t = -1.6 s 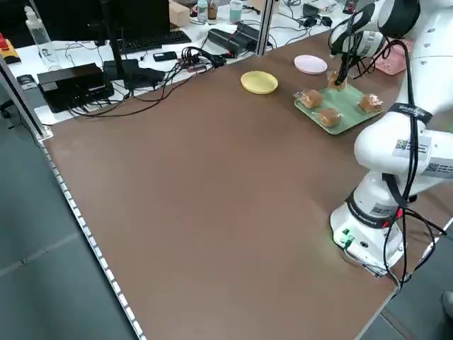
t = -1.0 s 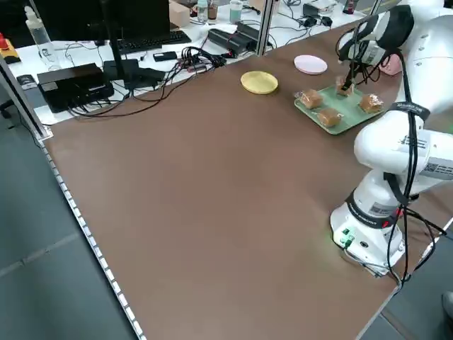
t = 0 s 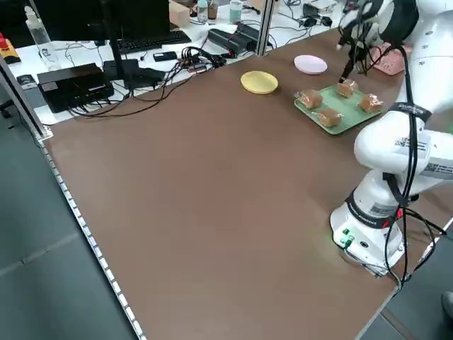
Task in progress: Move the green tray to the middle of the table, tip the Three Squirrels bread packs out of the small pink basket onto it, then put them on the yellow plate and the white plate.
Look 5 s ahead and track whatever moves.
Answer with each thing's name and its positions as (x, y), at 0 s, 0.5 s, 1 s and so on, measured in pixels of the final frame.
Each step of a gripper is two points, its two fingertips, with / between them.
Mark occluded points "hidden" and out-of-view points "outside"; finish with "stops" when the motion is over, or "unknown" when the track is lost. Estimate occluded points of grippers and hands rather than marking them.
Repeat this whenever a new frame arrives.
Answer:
left gripper: outside outside (255, 16)/(275, 17) (256, 24)/(277, 24) (259, 38)/(281, 35) (263, 52)/(286, 47) (278, 67)/(299, 62) (293, 81)/(312, 77) (305, 93)/(323, 90) (306, 100)/(323, 98) (305, 101)/(321, 98)
right gripper: (340, 81)/(352, 74) outside outside outside outside (353, 37)/(364, 32) (349, 54)/(361, 49) (346, 71)/(357, 66) (343, 85)/(354, 80) (343, 88)/(353, 82) (340, 82)/(349, 77)

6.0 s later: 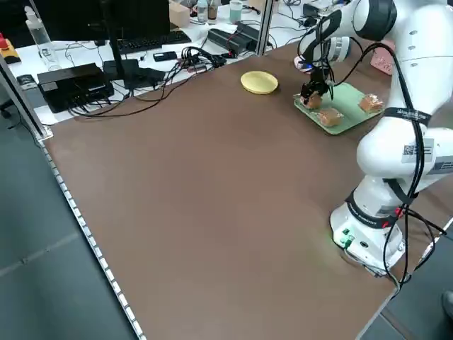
wrapped bread pack: (311, 101) (303, 85) (289, 73) (271, 69) (262, 68) (259, 72) (259, 77) stops
left gripper: (304, 103)/(318, 97) (297, 87)/(310, 81) (284, 75)/(297, 69) (266, 71)/(278, 65) (257, 69)/(269, 63) (254, 73)/(266, 66) (258, 79)/(271, 73) (278, 85)/(294, 79) (299, 90)/(317, 86) (314, 100)/(334, 96) (320, 113)/(340, 109)
right gripper: (333, 70)/(340, 65) (326, 52)/(334, 47) (318, 46)/(325, 41) (309, 56)/(317, 52) (310, 56)/(317, 54) (314, 54)/(323, 50) (322, 53)/(333, 47) (338, 69)/(351, 65) (355, 86)/(369, 82) (364, 98)/(380, 94) (363, 102)/(378, 98)

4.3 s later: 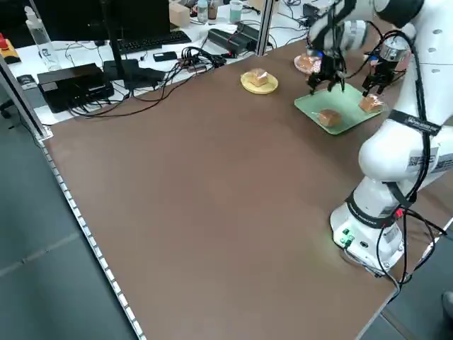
wrapped bread pack: (329, 117) (329, 117) (331, 117) (333, 118) (330, 114) (324, 103) (316, 82) (298, 77) (281, 72) (263, 67) (261, 67)
wrapped bread pack: (370, 103) (371, 103) (371, 103) (371, 103) hidden hidden hidden hidden hidden (309, 50) (309, 51)
left gripper: (311, 93)/(331, 90) (318, 109)/(338, 105) (321, 115)/(341, 111) (321, 119)/(342, 115) (319, 116)/(338, 111) (314, 105)/(331, 100) (305, 83)/(323, 79) (288, 78)/(305, 73) (270, 73)/(286, 68) (253, 69)/(268, 63) (252, 70)/(268, 64)
right gripper: (365, 96)/(380, 93) (363, 100)/(379, 97) (363, 102)/(378, 98) (363, 104)/(377, 98) (356, 89)/(368, 84) (343, 69)/(354, 64) (323, 47)/(334, 42) (317, 47)/(328, 43) (311, 48)/(322, 45) (305, 49)/(316, 46) (305, 51)/(316, 48)

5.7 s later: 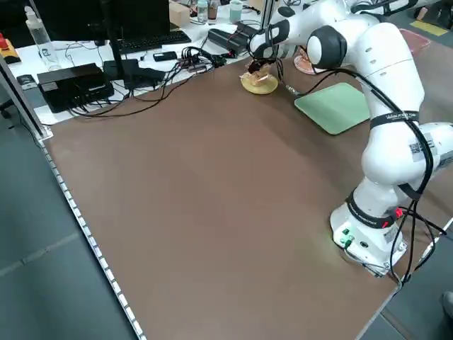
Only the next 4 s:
right gripper: (305, 53)/(316, 50) (305, 53)/(316, 50) (306, 50)/(318, 47) (307, 48)/(320, 44) (307, 46)/(321, 42) outside outside outside outside

